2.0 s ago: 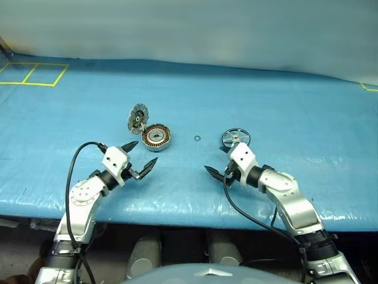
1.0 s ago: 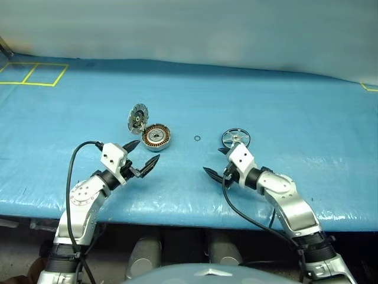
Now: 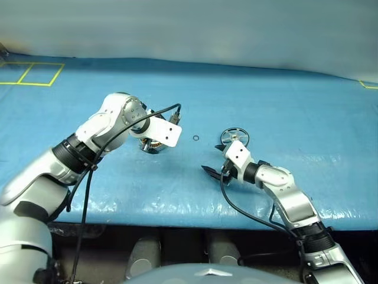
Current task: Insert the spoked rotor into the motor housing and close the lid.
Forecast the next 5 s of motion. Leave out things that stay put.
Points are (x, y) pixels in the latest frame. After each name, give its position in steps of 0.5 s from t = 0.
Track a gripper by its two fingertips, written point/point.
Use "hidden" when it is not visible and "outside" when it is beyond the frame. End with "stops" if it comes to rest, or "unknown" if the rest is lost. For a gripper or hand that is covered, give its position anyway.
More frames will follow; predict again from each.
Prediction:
motor housing with copper coils: (157, 137) (157, 137) (157, 137) (157, 137) (157, 137) (157, 137) (157, 138) (159, 139) (171, 146) (181, 158) (182, 162)
round metal lid: hidden hidden (138, 119) (138, 119) (138, 119) hidden hidden (142, 120) (159, 123) (172, 132) (178, 134)
left gripper: (161, 125)/(150, 149) (156, 128)/(143, 147) (153, 131)/(141, 149) (154, 133)/(142, 149) (154, 133)/(143, 148) (155, 135)/(144, 149) (153, 137)/(146, 149) (155, 139)/(150, 148) (168, 144)/(164, 154) (176, 155)/(172, 167) (178, 161)/(172, 174)
right gripper: (201, 166)/(214, 146) (204, 168)/(217, 148) (204, 169)/(216, 148) (203, 170)/(215, 149) (203, 171)/(214, 150) (203, 171)/(214, 150) (203, 171)/(215, 150) (203, 170)/(216, 150) (206, 169)/(221, 150) stops

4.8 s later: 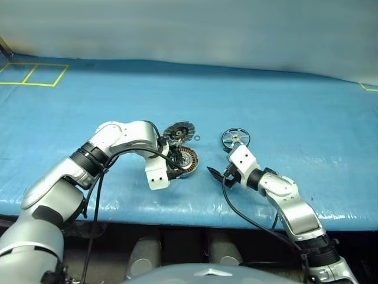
small dark washer: (197, 138) (197, 138) (197, 138) (197, 138) (195, 138) (196, 140) (199, 143) (195, 148) (185, 155) (179, 159) (179, 160)
left gripper: (177, 158)/(172, 171) (178, 165)/(172, 179) (172, 143)/(175, 173) (147, 139)/(164, 156) (142, 140)/(162, 152) (142, 141)/(163, 153) (149, 142)/(168, 158) (153, 146)/(170, 164) (152, 152)/(169, 170) stops
right gripper: (207, 166)/(223, 150) (206, 166)/(222, 149) (196, 150)/(214, 134) (189, 142)/(207, 129) (189, 140)/(200, 133) (194, 140)/(199, 137) (198, 143)/(201, 140) (193, 149)/(196, 145) (184, 156)/(186, 152) (178, 160)/(180, 156) (178, 161)/(179, 157)

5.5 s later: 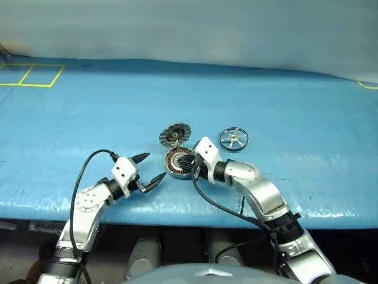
right gripper: (177, 162)/(179, 158) (177, 161)/(179, 157) (177, 160)/(179, 157) (177, 161)/(180, 157) (176, 166)/(185, 151) (177, 162)/(183, 154) (178, 159)/(181, 156) (177, 159)/(180, 156) (177, 159)/(180, 156) (177, 159)/(179, 156) (180, 160)/(183, 156)

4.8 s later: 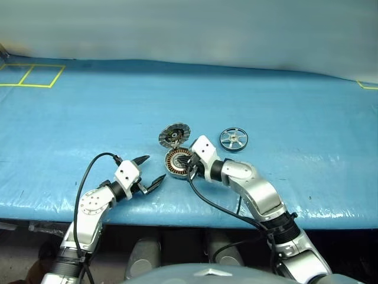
spoked rotor: (235, 139) (235, 139) (235, 139) (235, 139) (235, 139) (235, 140) (229, 140) (210, 138) (190, 146) (186, 153) (184, 158)
right gripper: (177, 160)/(179, 157) (192, 154)/(197, 150) (212, 144)/(219, 138) (229, 138)/(238, 131) (234, 143)/(240, 138) (235, 147)/(239, 143) (231, 147)/(234, 144) (214, 144)/(217, 142) (196, 152)/(199, 149) (192, 158)/(195, 155) (190, 160)/(193, 155)

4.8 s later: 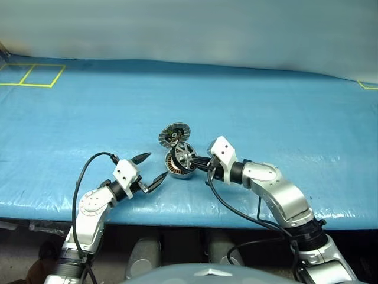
round metal lid: (175, 135) (175, 135) (175, 135) (175, 135) (175, 135) (175, 135) (175, 136) (181, 143) (182, 157) (183, 162) (183, 162)
left gripper: (152, 153)/(168, 171) (151, 153)/(168, 171) (151, 153)/(168, 172) (150, 152)/(167, 171) (137, 145)/(157, 160) (131, 119)/(142, 123) (167, 109)/(174, 112) (194, 124)/(198, 130) (189, 142)/(194, 149) (179, 144)/(184, 150) (161, 138)/(167, 144)
right gripper: (190, 162)/(193, 158) (191, 157)/(194, 151) (191, 152)/(196, 145) (198, 141)/(200, 139) (200, 132)/(203, 130) (208, 139)/(210, 136) (212, 142)/(215, 140) (219, 139)/(222, 138) (214, 141)/(216, 139) (202, 144)/(204, 142) (183, 159)/(193, 147)

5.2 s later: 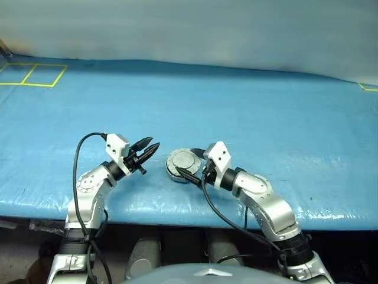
left gripper: (153, 137)/(160, 143) (155, 146)/(162, 152) (157, 155)/(163, 161) (157, 158)/(163, 164) (158, 160)/(163, 166) (158, 159)/(164, 165) (158, 158)/(164, 164) (161, 158)/(165, 161) (166, 158)/(168, 160) stops

